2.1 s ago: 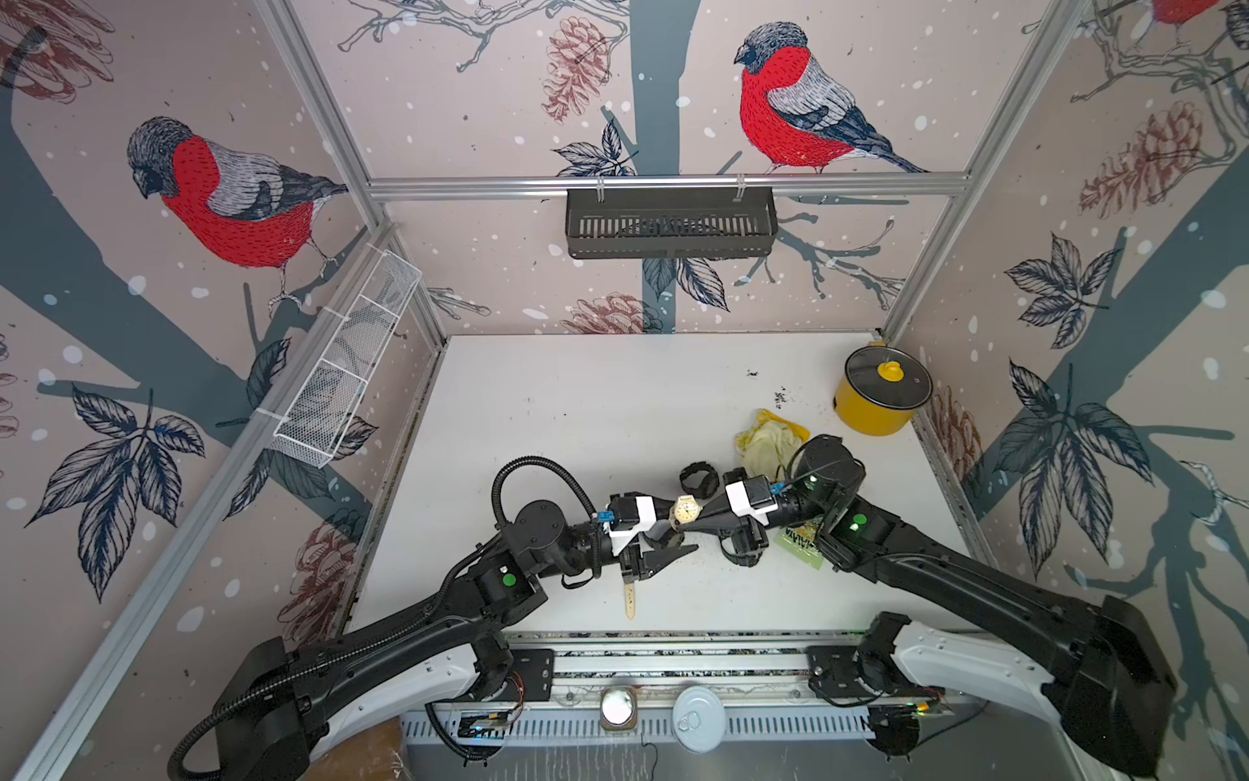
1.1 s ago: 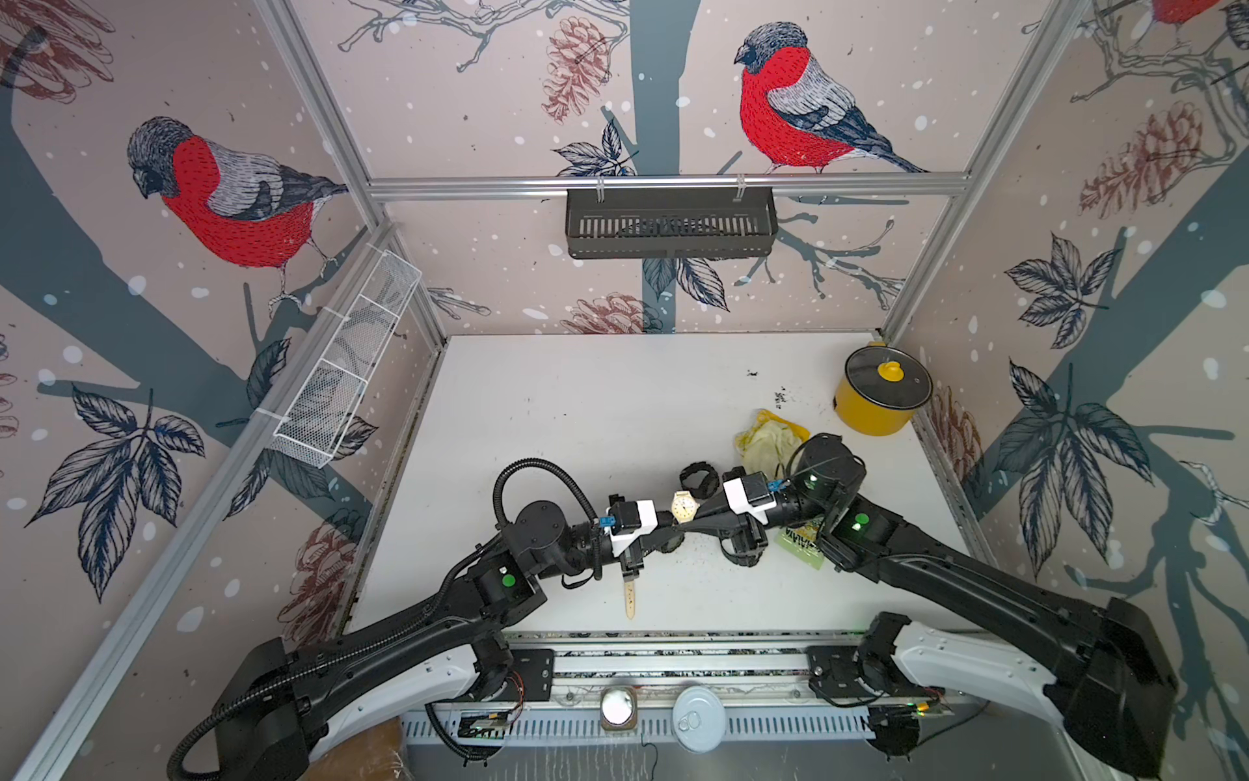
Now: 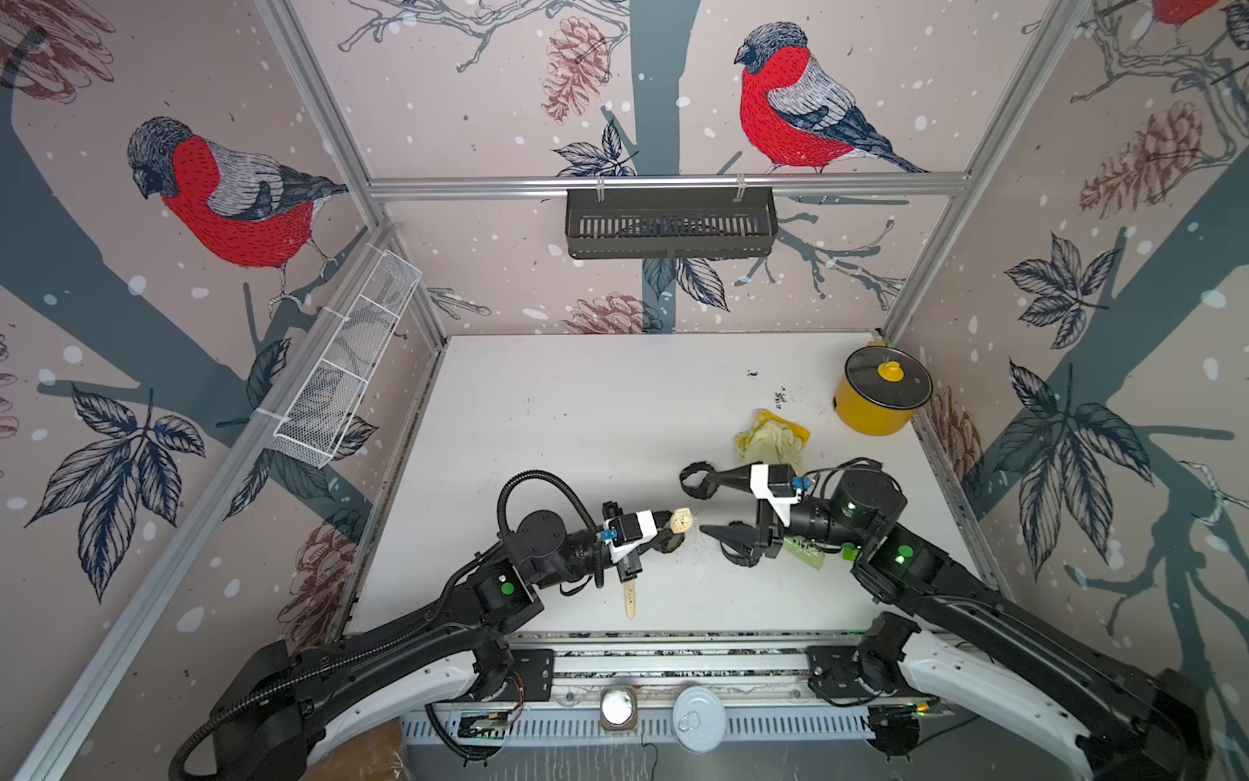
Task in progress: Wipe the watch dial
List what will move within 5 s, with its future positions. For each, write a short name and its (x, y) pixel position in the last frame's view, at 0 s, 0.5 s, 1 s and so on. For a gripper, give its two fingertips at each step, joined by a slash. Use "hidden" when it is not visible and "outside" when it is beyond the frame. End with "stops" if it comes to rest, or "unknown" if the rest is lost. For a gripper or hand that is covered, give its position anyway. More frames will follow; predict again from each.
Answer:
beige watch with gold dial: (681, 521) (675, 492) (663, 467) (659, 462) (656, 462) (653, 464) (648, 465) (645, 464) (641, 461) (636, 464) (631, 468)
yellow cloth: (771, 451) (771, 451) (771, 451) (766, 425) (760, 412) (703, 421) (670, 441) (672, 439) (672, 429) (658, 439) (658, 441)
robot's left gripper: (681, 521)/(682, 525) (670, 497)/(672, 500) (659, 482)/(661, 484) (659, 479)/(661, 480) (665, 481)/(667, 481) (659, 486)/(661, 486) (652, 484)/(659, 481) (646, 480)/(651, 478) (637, 476)/(639, 475) (636, 475)/(638, 474) (621, 463)/(640, 452)
robot's right gripper: (701, 525)/(707, 477) (757, 429)/(791, 424) (759, 450)/(796, 446) (771, 416)/(774, 416) (763, 392)/(767, 391) (694, 404)/(697, 403) (659, 432)/(661, 430) (665, 430)/(668, 428) (653, 430)/(655, 428) (637, 451)/(639, 449) (637, 450)/(639, 448)

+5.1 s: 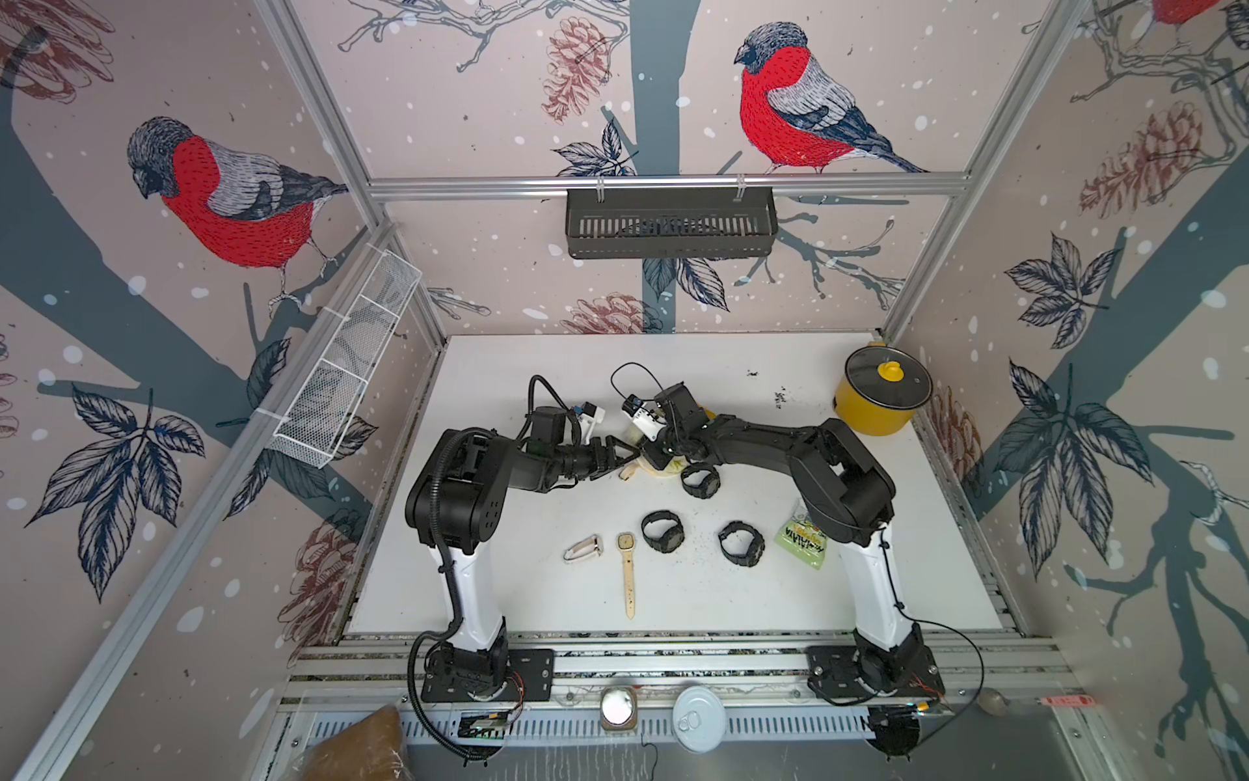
yellow cloth: (660, 441) (669, 443) (675, 433) (681, 425) (676, 438) stops
black watch: (699, 480) (708, 482) (708, 482) (708, 482) (708, 482) (708, 482) (708, 482) (713, 483) (724, 484) stops
robot's left gripper: (624, 463)/(639, 455) (611, 464)/(628, 459) (635, 470)/(647, 470) (633, 467)/(646, 467) (625, 460)/(634, 458) (634, 474)/(640, 474) stops
robot's right gripper: (639, 448)/(641, 446) (651, 442)/(653, 441) (658, 425)/(660, 424) (674, 413)/(676, 412) (666, 434)/(668, 432) (653, 437)/(655, 435) (647, 456)/(649, 454) (669, 450)/(671, 448) (659, 446)/(660, 442) (653, 471)/(653, 467) (651, 466)/(651, 463)

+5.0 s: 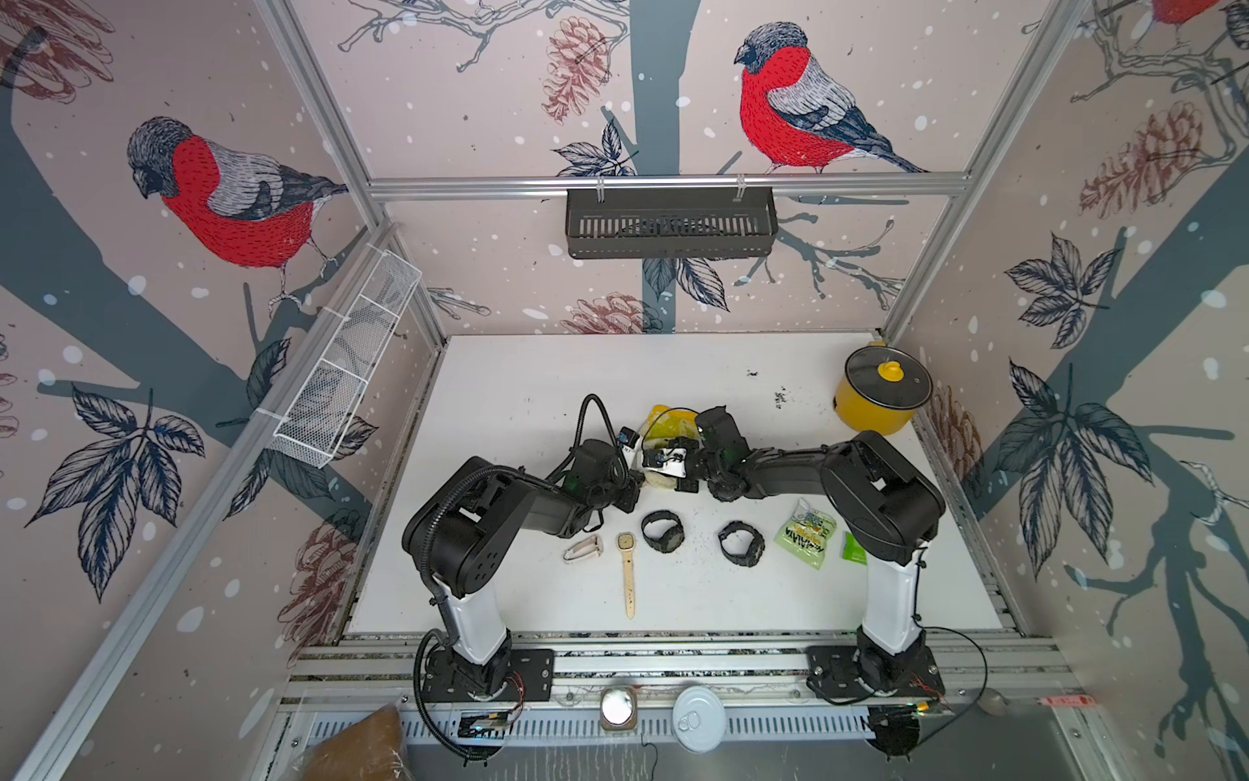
robot's right gripper: (649, 468)/(649, 464) (646, 465)/(646, 461) (642, 463)/(642, 460) (640, 461)/(640, 458) (636, 464)/(636, 461) (630, 464)/(632, 462) (639, 465)/(640, 463) (632, 465)/(634, 463) (642, 469)/(644, 468) (630, 465)/(632, 463) (668, 446)/(670, 445)

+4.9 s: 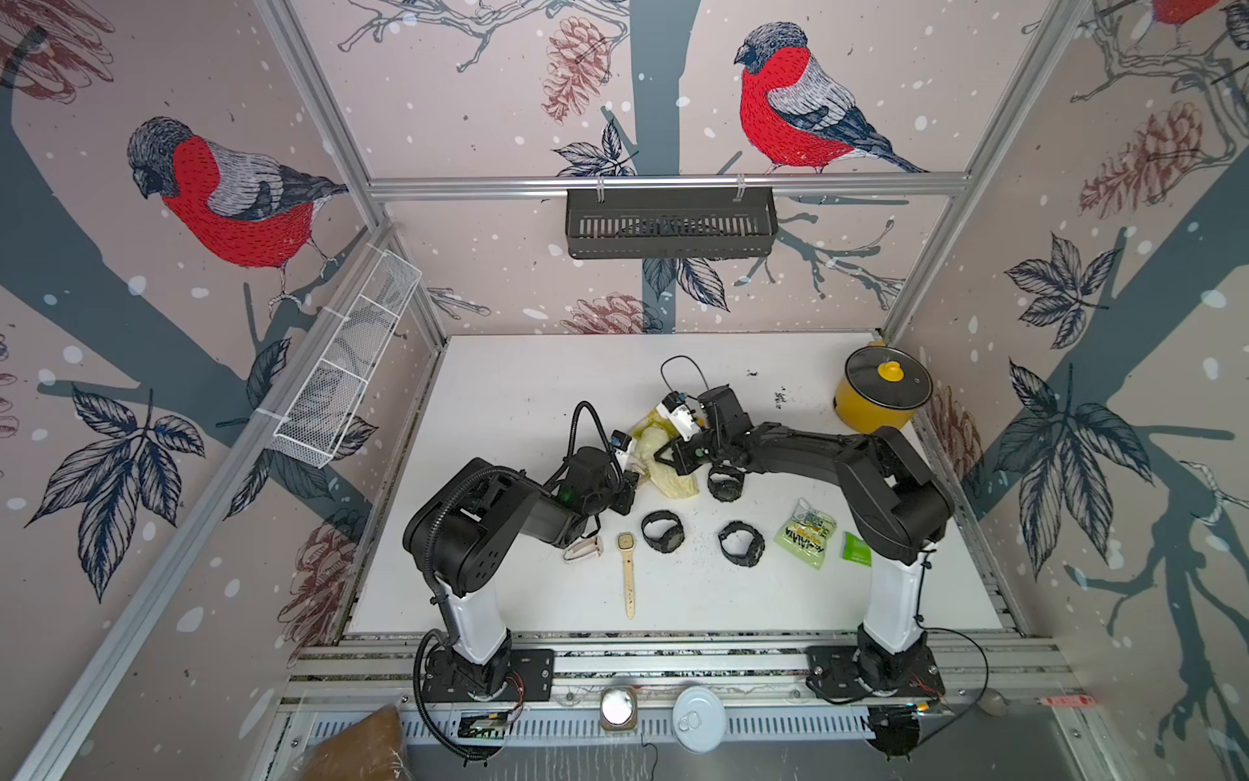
beige watch with gold dial: (634, 465) (634, 465) (636, 451) (642, 457) (655, 465) (678, 476) (701, 488) (722, 523) (765, 460) (839, 463) (858, 475)
yellow cloth: (665, 451) (693, 435) stops
robot's left gripper: (637, 478)/(639, 479) (639, 472)/(640, 474) (640, 453)/(641, 455) (644, 457)/(645, 459) (646, 463)/(647, 466) (644, 462)/(650, 472) (629, 462)/(645, 497) (597, 463)/(623, 489) (592, 473)/(621, 486) stops
robot's right gripper: (655, 457)/(657, 456) (702, 419)/(706, 418) (723, 383)/(740, 378) (678, 471)/(691, 451) (647, 465)/(659, 447) (643, 463)/(644, 461) (688, 453)/(690, 450) (725, 514)/(726, 511) (752, 442)/(753, 440) (858, 455)/(860, 456) (883, 481)/(886, 484)

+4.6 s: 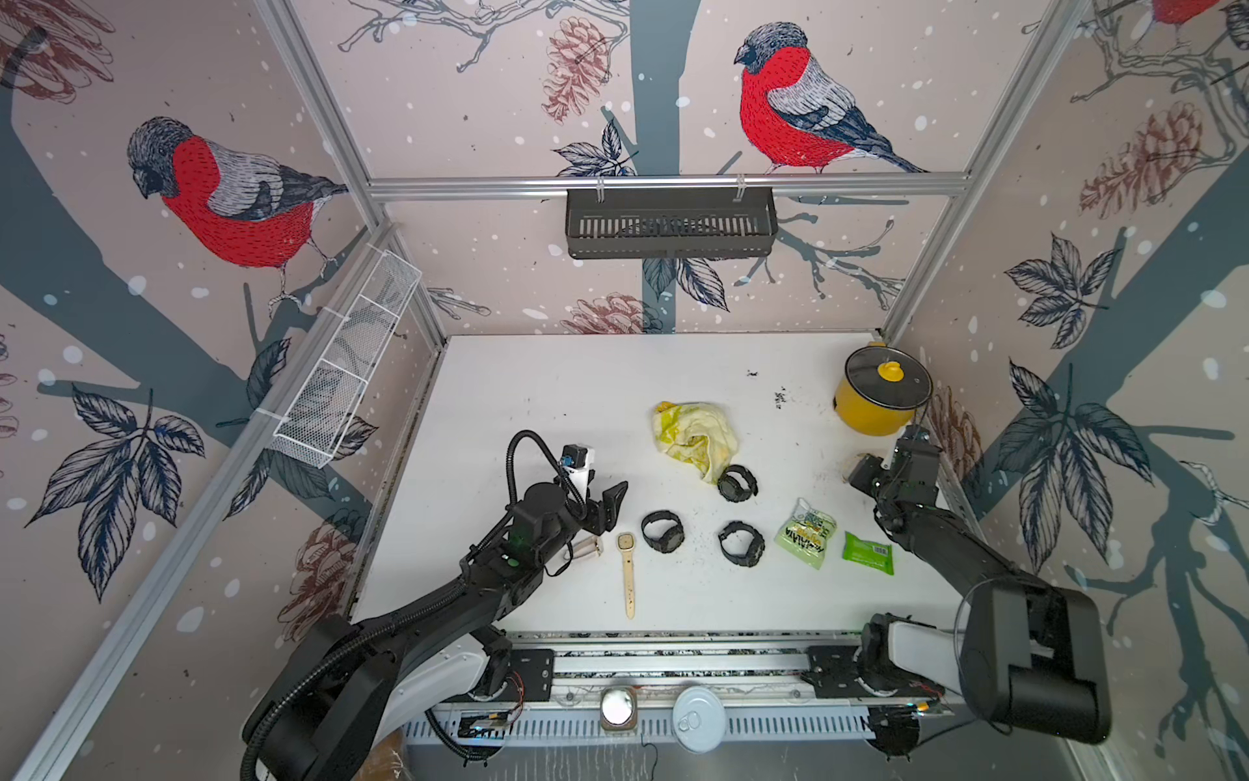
black watch: (736, 482) (736, 482) (736, 482) (736, 482) (736, 482) (736, 482) (734, 478) (730, 467) (718, 468) (697, 501) (677, 514)
robot's left gripper: (595, 472)/(626, 484) (586, 470)/(622, 483) (583, 470)/(620, 483) (571, 471)/(615, 482) (583, 474)/(624, 493) (586, 475)/(626, 495) (589, 472)/(628, 491) (589, 471)/(629, 490) (602, 457)/(638, 488) (624, 471)/(656, 523) (636, 478)/(659, 518)
robot's right gripper: (866, 465)/(868, 466) (883, 485)/(886, 489) (882, 483)/(895, 496) (803, 464)/(822, 470) (723, 484)/(742, 476) (732, 457)/(752, 454) (740, 468)/(762, 472) (738, 469)/(743, 470) (716, 448)/(718, 449) (684, 489)/(685, 489) (657, 512)/(657, 513)

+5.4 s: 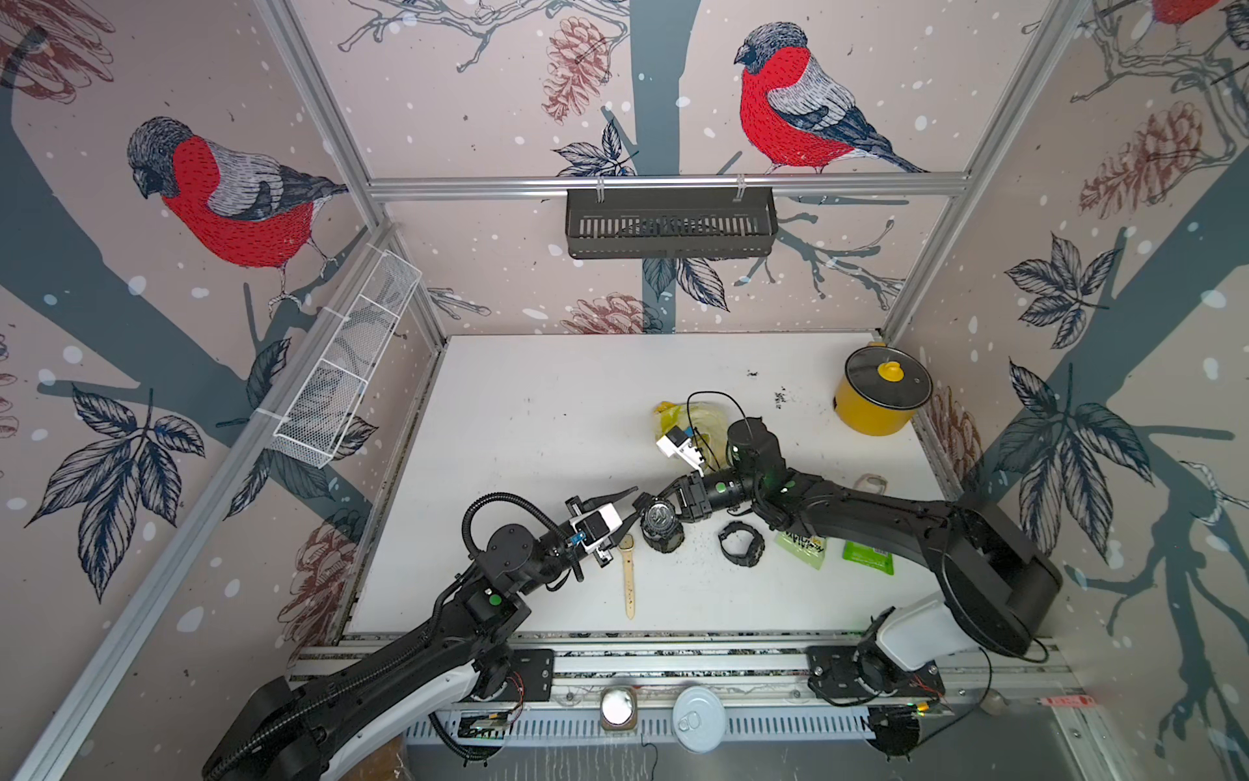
yellow cloth: (695, 437) (695, 437) (695, 437) (695, 437) (695, 437) (695, 437) (696, 437) (705, 437) (720, 444) (732, 450) (734, 454)
black watch: (662, 519) (660, 510) (652, 510) (654, 515) (660, 525) (647, 516) (634, 496) (654, 476) (692, 464) (721, 459) (714, 480)
robot's left gripper: (638, 488)/(648, 506) (644, 494)/(645, 497) (636, 470)/(665, 525) (645, 493)/(656, 515) (650, 504)/(654, 512) (648, 507)/(649, 510) (613, 480)/(615, 482) (642, 463)/(643, 465) (689, 467)/(691, 469) (712, 451)/(713, 453) (701, 479)/(702, 481)
robot's right gripper: (643, 513)/(644, 514) (643, 507)/(644, 508) (644, 515)/(644, 515) (645, 519)/(645, 519) (649, 524)/(649, 524) (675, 469)/(685, 467) (690, 423)/(713, 418) (720, 429)/(722, 429) (734, 422)/(736, 422) (752, 431)/(754, 431) (750, 440)/(753, 439)

